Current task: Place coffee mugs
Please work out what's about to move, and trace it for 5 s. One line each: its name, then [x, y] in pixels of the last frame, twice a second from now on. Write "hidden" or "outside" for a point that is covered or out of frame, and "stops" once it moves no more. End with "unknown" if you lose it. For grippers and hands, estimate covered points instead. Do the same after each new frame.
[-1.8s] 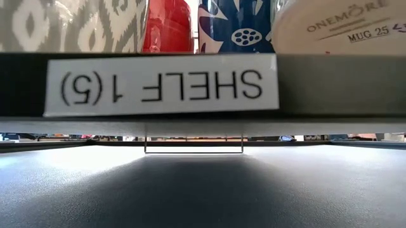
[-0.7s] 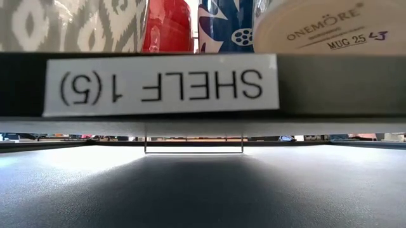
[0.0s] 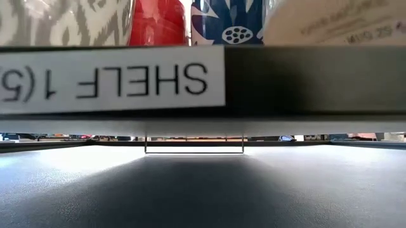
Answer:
white mug with green floral pattern: [343, 13] [366, 7] [350, 9] [331, 12] [301, 7] [313, 6] [320, 0] [319, 1] [317, 3] [314, 7] [310, 10]

